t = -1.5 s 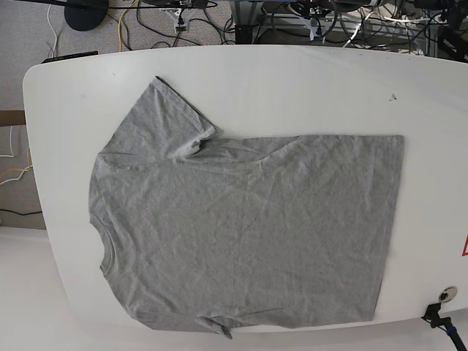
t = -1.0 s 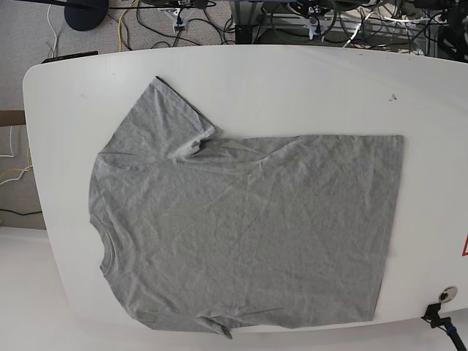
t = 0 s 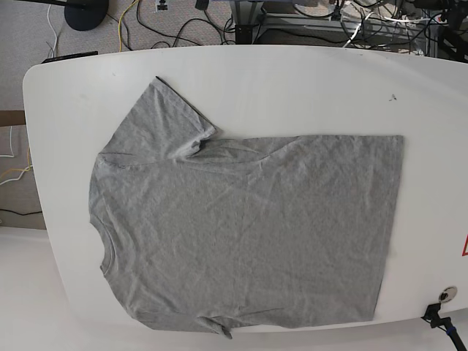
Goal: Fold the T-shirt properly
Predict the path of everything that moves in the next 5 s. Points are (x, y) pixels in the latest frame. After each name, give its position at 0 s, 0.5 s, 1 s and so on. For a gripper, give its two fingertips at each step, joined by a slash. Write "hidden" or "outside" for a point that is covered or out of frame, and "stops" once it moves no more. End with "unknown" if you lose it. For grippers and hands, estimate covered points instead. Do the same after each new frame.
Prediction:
robot's left gripper: (329, 1)/(329, 1) (328, 3)/(327, 3) outside outside outside (357, 14)/(356, 14) (369, 49)/(347, 46) (386, 91)/(363, 88) (407, 111)/(375, 114) (413, 120)/(381, 124) (413, 120)/(382, 124)
robot's right gripper: outside outside outside outside outside (154, 9)/(154, 9) (161, 58)/(161, 58) (173, 88)/(150, 88) (165, 96)/(148, 86) (163, 90)/(152, 77) (164, 104)/(154, 90)

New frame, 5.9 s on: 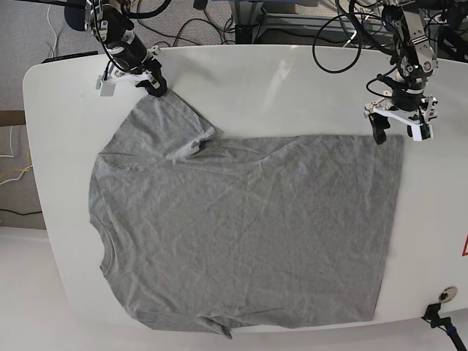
grey T-shirt: (238, 222) (238, 222) (238, 222) (238, 222) (238, 222) (238, 222) (240, 217) (243, 194) (245, 188) (247, 188) (249, 197)
robot's left gripper: (412, 140)/(384, 146) (410, 138)/(382, 144) (404, 148)/(377, 153) (395, 150)/(383, 152) (396, 161)/(384, 163) (392, 160)/(389, 161) (391, 149)/(391, 149) (388, 100)/(388, 100) (389, 74)/(389, 74) (398, 133)/(397, 133) (394, 151)/(393, 151)
robot's right gripper: (161, 97)/(160, 97) (161, 96)/(161, 96) (161, 97)/(161, 97) (161, 97)/(161, 97) (161, 97)/(161, 96) (162, 97)/(162, 96) (162, 93)/(162, 93) (156, 62)/(156, 61) (153, 53)/(153, 53) (146, 119)/(145, 119) (144, 165)/(144, 165)

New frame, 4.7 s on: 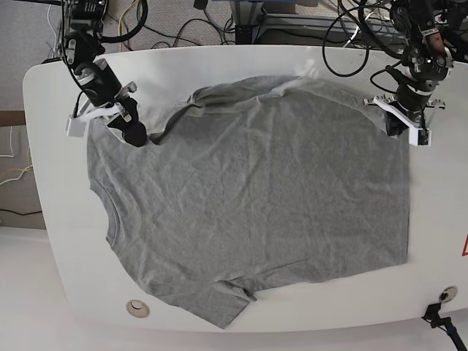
grey T-shirt: (248, 192) (250, 201) (252, 209) (253, 211) (254, 214) stops
robot's left gripper: (395, 138)/(394, 138) (394, 159)/(394, 159) (417, 161)/(417, 161) (416, 178)/(416, 178) (420, 178)/(420, 179) (420, 185)/(419, 185) (418, 193)/(418, 194) (466, 199)/(433, 205) (461, 168)/(424, 165) (457, 161)/(420, 159) (450, 158)/(412, 155)
robot's right gripper: (142, 144)/(142, 144) (142, 183)/(142, 182) (152, 211)/(151, 211) (150, 219)/(150, 219) (146, 222)/(146, 222) (145, 226)/(145, 226) (145, 227)/(145, 227) (140, 233)/(126, 214) (124, 173)/(93, 173) (127, 155)/(97, 158) (124, 156)/(95, 157)

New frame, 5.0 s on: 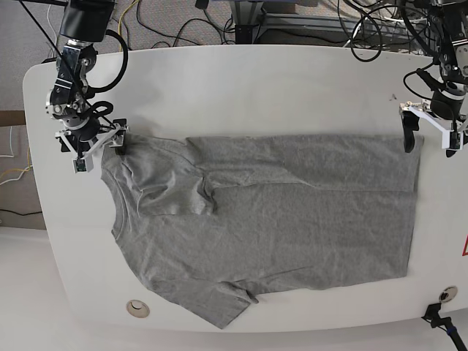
grey T-shirt: (255, 216) (255, 216) (256, 213) (259, 208) (261, 203) (257, 176) (258, 149) stops
robot's left gripper: (450, 158)/(412, 154) (457, 153)/(421, 153) (443, 155)/(411, 158) (428, 153)/(395, 154) (412, 149)/(408, 149) (405, 102)/(401, 101) (409, 73)/(405, 72) (420, 75)/(399, 70) (426, 84)/(399, 78) (441, 120)/(412, 112) (440, 183)/(412, 180)
robot's right gripper: (122, 156)/(94, 157) (119, 158)/(117, 158) (119, 157)/(118, 157) (119, 157)/(118, 157) (120, 155)/(118, 155) (107, 108)/(105, 109) (107, 77)/(105, 78) (110, 80)/(102, 80) (113, 82)/(97, 83) (110, 104)/(92, 105) (120, 170)/(103, 171)

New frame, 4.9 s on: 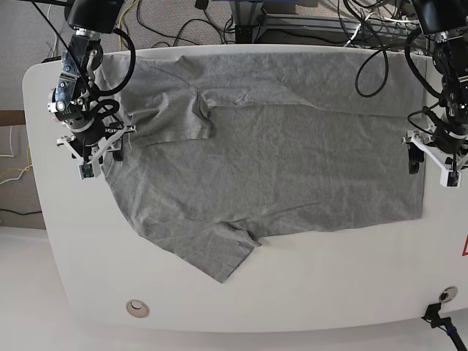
robot's left gripper: (444, 178)/(415, 175) (424, 198)/(399, 199) (430, 199)/(405, 201) (440, 200)/(416, 202) (446, 200)/(422, 202) (429, 204)/(405, 206) (420, 200)/(410, 201) (413, 206)/(409, 206) (425, 203)/(421, 203) (440, 199)/(426, 202) (428, 202)/(405, 207)
robot's right gripper: (118, 161)/(101, 162) (130, 215)/(114, 215) (127, 224)/(113, 222) (139, 220)/(125, 218) (149, 220)/(134, 218) (149, 219)/(135, 217) (146, 218)/(138, 217) (142, 218)/(141, 218) (135, 220)/(134, 220) (135, 213)/(134, 213) (135, 214)/(134, 214)

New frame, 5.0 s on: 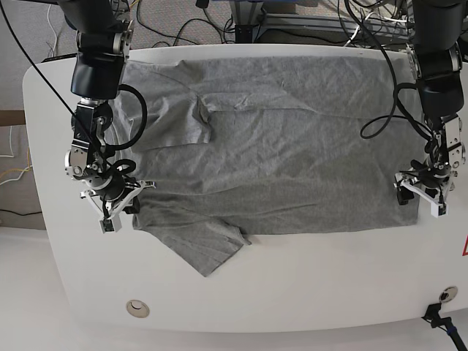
grey T-shirt: (260, 150) (260, 150) (260, 150) (260, 152) (261, 144) (263, 134) (263, 117) (261, 116) stops
robot's left gripper: (428, 202)/(405, 207) (414, 207)/(391, 209) (403, 207)/(396, 207) (408, 219)/(408, 219) (417, 206)/(417, 206) (427, 181)/(426, 181) (435, 160)/(434, 160) (437, 137)/(415, 134) (454, 178)/(424, 173) (441, 176)/(412, 172) (441, 175)/(412, 171)
robot's right gripper: (135, 214)/(134, 214) (135, 214)/(134, 214) (135, 213)/(134, 213) (134, 210)/(133, 210) (132, 216)/(130, 217) (137, 186)/(136, 186) (126, 169)/(125, 170) (136, 144)/(125, 146) (150, 185)/(124, 190) (179, 196)/(156, 200) (217, 187)/(194, 195)

